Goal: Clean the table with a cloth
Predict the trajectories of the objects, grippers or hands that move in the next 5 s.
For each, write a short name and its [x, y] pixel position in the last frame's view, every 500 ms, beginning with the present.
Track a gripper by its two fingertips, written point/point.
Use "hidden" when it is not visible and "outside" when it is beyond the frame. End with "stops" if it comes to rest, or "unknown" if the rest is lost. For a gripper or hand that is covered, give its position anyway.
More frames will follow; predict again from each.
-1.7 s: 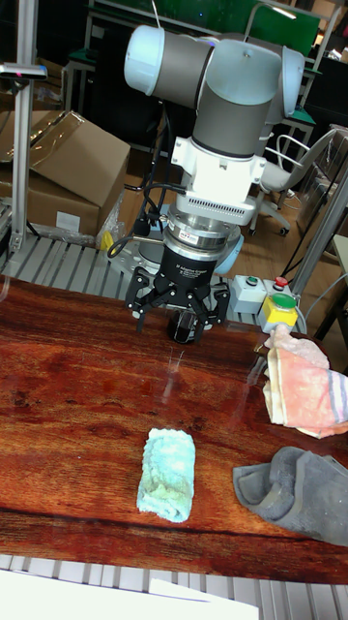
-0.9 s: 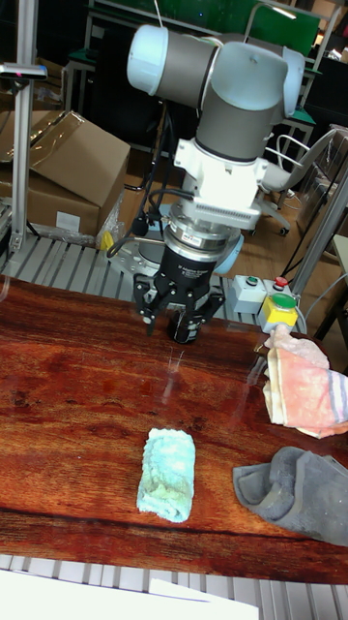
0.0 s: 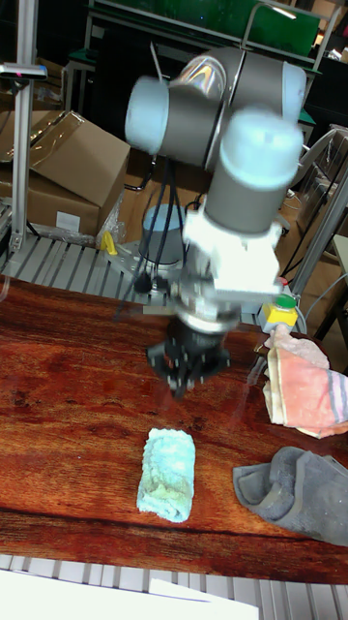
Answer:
black two-finger gripper: [175, 397]/[180, 398] [173, 427]/[178, 427] [171, 452]/[176, 451] [177, 455]/[182, 455] [182, 458]/[187, 458] [184, 458]/[189, 458] [183, 455]/[188, 454] [184, 454]/[189, 454] [183, 443]/[188, 443] [181, 422]/[186, 422] [180, 404]/[185, 404]

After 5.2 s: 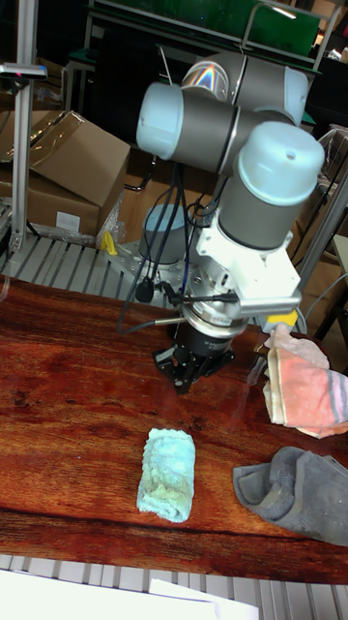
black two-finger gripper: [179, 394]/[184, 394] [185, 392]/[190, 392] [189, 394]/[194, 394] [192, 392]/[197, 392] [194, 392]/[199, 392] [195, 392]/[200, 392] [196, 393]/[201, 394] [196, 395]/[202, 395] [197, 399]/[202, 399] [197, 417]/[202, 417] [190, 449]/[195, 449]

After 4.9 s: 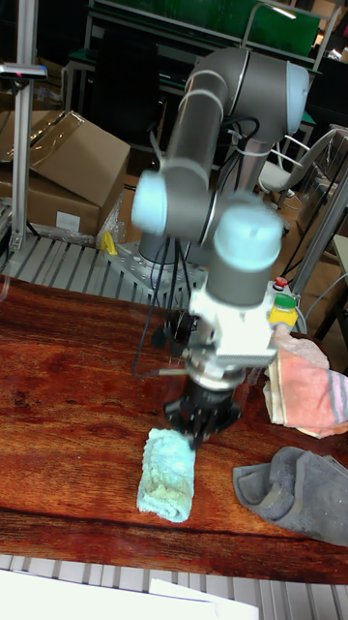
light blue folded cloth: [167, 474] [164, 470] stops
black two-finger gripper: [192, 449]/[197, 449] [182, 447]/[186, 448] [175, 436]/[179, 436] [176, 425]/[181, 426] [178, 415]/[183, 415] [179, 408]/[184, 409] [184, 406]/[189, 406] [192, 404]/[196, 405] [199, 403]/[204, 403] [204, 405]/[209, 406] [206, 408]/[211, 409]

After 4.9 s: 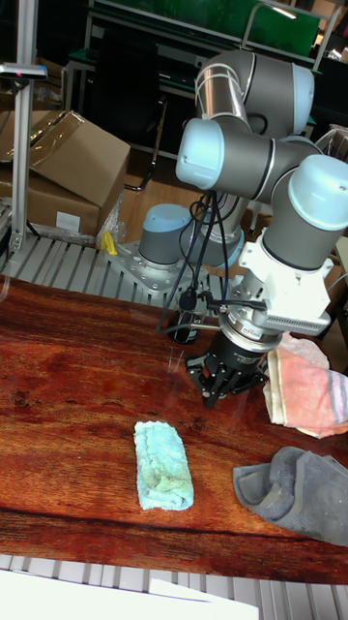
black two-finger gripper: [206, 408]/[211, 409] [205, 408]/[210, 409] [204, 408]/[209, 409] [203, 409]/[208, 409] [207, 408]/[212, 409] [210, 408]/[215, 409] [212, 408]/[216, 409] stops

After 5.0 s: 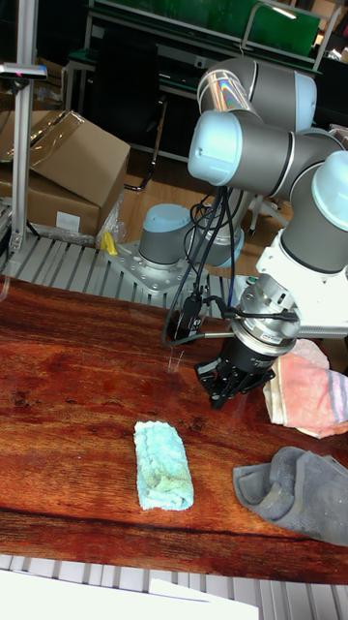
black two-finger gripper: [214, 409]/[219, 409] [214, 409]/[219, 409] [215, 409]/[220, 409] [215, 409]/[220, 409] [205, 407]/[232, 406] [196, 405]/[244, 402] [200, 406]/[240, 404] [210, 408]/[228, 407] [214, 409]/[223, 409] [215, 409]/[221, 409] [208, 409]/[213, 410]

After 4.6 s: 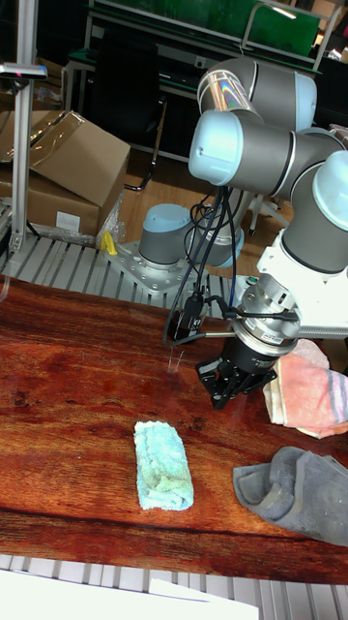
black two-finger gripper: [216, 409]/[221, 409] [206, 410]/[211, 410] [197, 410]/[202, 411] [188, 411]/[192, 411] [186, 417]/[191, 417] [184, 424]/[189, 424] [183, 428]/[188, 429] [184, 428]/[189, 429] [184, 428]/[189, 428] [184, 428]/[189, 428] [181, 439]/[185, 439]

